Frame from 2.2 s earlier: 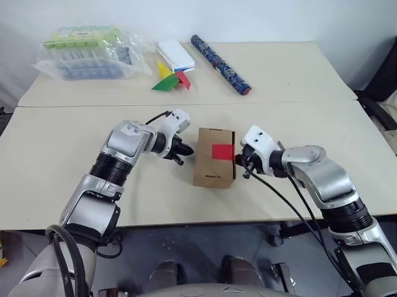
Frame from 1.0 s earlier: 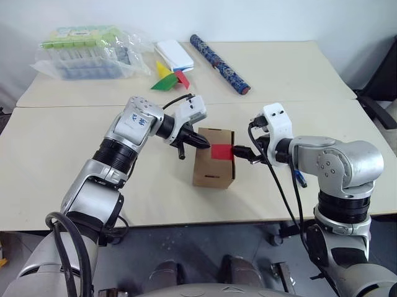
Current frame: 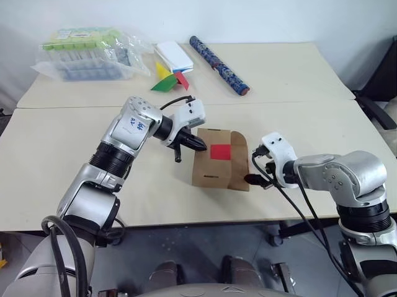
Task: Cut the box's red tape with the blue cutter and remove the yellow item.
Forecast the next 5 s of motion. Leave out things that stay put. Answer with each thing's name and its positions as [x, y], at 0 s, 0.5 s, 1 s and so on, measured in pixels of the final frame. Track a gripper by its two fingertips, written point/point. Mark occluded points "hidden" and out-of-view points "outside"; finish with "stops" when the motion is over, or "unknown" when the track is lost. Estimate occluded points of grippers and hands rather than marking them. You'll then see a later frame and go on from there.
cardboard box with red tape: [220, 159] [220, 159] [218, 159] [217, 159] [218, 156] [218, 150] [218, 144] [216, 143] [214, 147] stops
left gripper: [206, 150]/[207, 148] [206, 150]/[207, 148] [202, 150]/[203, 148] [202, 150]/[202, 149] [201, 151]/[202, 149] [198, 150]/[198, 149] [193, 152]/[194, 151] [187, 153]/[187, 151] [172, 134]/[172, 132] [186, 142]/[187, 141] [196, 150]/[196, 148]
right gripper: [244, 179]/[244, 177] [236, 173]/[236, 171] [231, 166]/[232, 165] [227, 172]/[228, 170] [227, 167]/[228, 166] [234, 154]/[235, 152] [233, 144]/[234, 142] [229, 140]/[230, 138] [232, 141]/[233, 139] [232, 142]/[234, 140] [235, 144]/[236, 143]

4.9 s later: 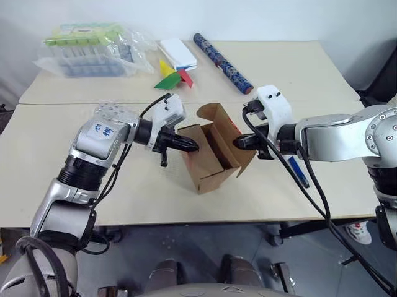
cardboard box with red tape: [214, 148] [217, 153] [216, 161] [216, 161] [217, 161] [220, 157] [222, 158] [224, 158] [224, 158] [224, 158] [220, 160]
yellow plush toy: hidden hidden [195, 172] [197, 166] [198, 167] [192, 170] [194, 170] [195, 170] [195, 170] [194, 168] [196, 157]
left gripper: [198, 149]/[198, 147] [187, 155]/[187, 153] [174, 165]/[175, 163] [178, 162]/[179, 160] [179, 161]/[179, 159] [169, 161]/[170, 159] [150, 147]/[150, 145] [186, 152]/[182, 124] [191, 171]/[196, 147] [197, 178]/[200, 161] [201, 159]/[202, 154]
right gripper: [233, 143]/[234, 141] [243, 152]/[244, 150] [250, 163]/[251, 161] [245, 167]/[246, 165] [243, 171]/[244, 169] [245, 160]/[261, 147] [265, 146]/[285, 124] [256, 160]/[266, 127] [237, 166]/[242, 128] [234, 173]/[238, 141] [231, 166]/[235, 133]

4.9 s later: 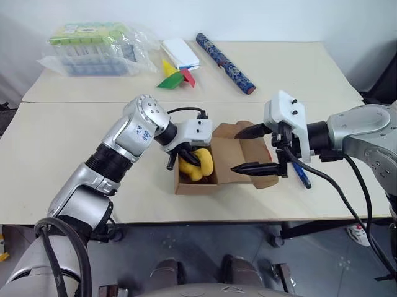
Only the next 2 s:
cardboard box with red tape: [223, 158] [209, 165] [207, 163] [203, 163] [201, 163]
yellow plush toy: [195, 163] [195, 128] [172, 89] [123, 132] [94, 157]
left gripper: [200, 165]/[202, 160] [199, 129]/[201, 123] [177, 87]/[177, 84] [131, 131]/[130, 127] [105, 158]/[102, 152]
right gripper: [230, 169]/[234, 137] [235, 150]/[240, 117] [235, 123]/[239, 90] [225, 115]/[225, 83] [221, 113]/[217, 80]

